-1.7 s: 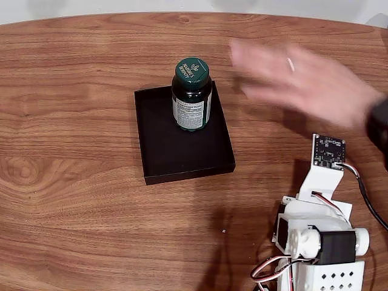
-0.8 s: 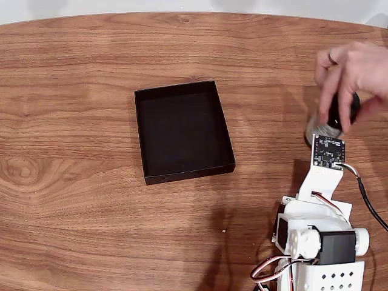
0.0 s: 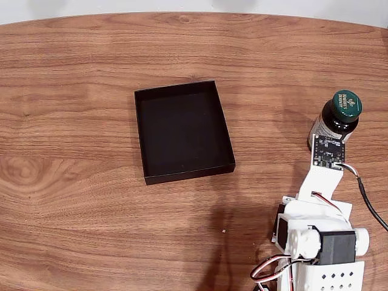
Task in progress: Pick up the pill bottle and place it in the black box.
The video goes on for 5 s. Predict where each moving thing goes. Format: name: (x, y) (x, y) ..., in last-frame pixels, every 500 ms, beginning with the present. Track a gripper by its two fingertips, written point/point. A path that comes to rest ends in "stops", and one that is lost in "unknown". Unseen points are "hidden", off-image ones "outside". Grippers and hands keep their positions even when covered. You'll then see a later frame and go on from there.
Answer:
gripper: (307, 141)/(307, 141) (307, 141)/(307, 141) (307, 141)/(307, 141) (307, 141)/(307, 141) (302, 141)/(302, 141) (353, 122)/(350, 127) (383, 103)/(363, 131) outside/(373, 127) outside/(376, 116) (387, 71)/(373, 94) (379, 62)/(372, 76)

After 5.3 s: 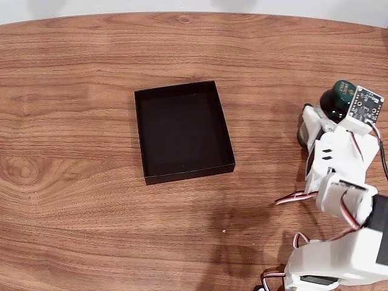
green-capped pill bottle: (327, 116) (290, 97) (234, 82) (195, 89) (178, 101) (175, 99) (168, 97) stops
gripper: (368, 62)/(361, 76) (322, 41)/(316, 53) (257, 20)/(248, 32) (208, 30)/(203, 44) (187, 46)/(184, 59) (184, 49)/(182, 60) (184, 53)/(180, 68) (195, 57)/(190, 74) (223, 43)/(218, 62) (242, 48)/(236, 66) (269, 67)/(266, 85)

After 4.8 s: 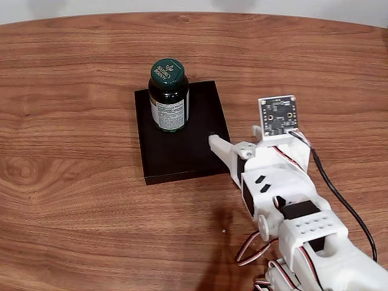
gripper: (255, 63)/(251, 81) (282, 95)/(279, 110) (299, 128)/(298, 132) (293, 144)/(293, 144) (290, 144)/(290, 144) (286, 142)/(286, 142) stops

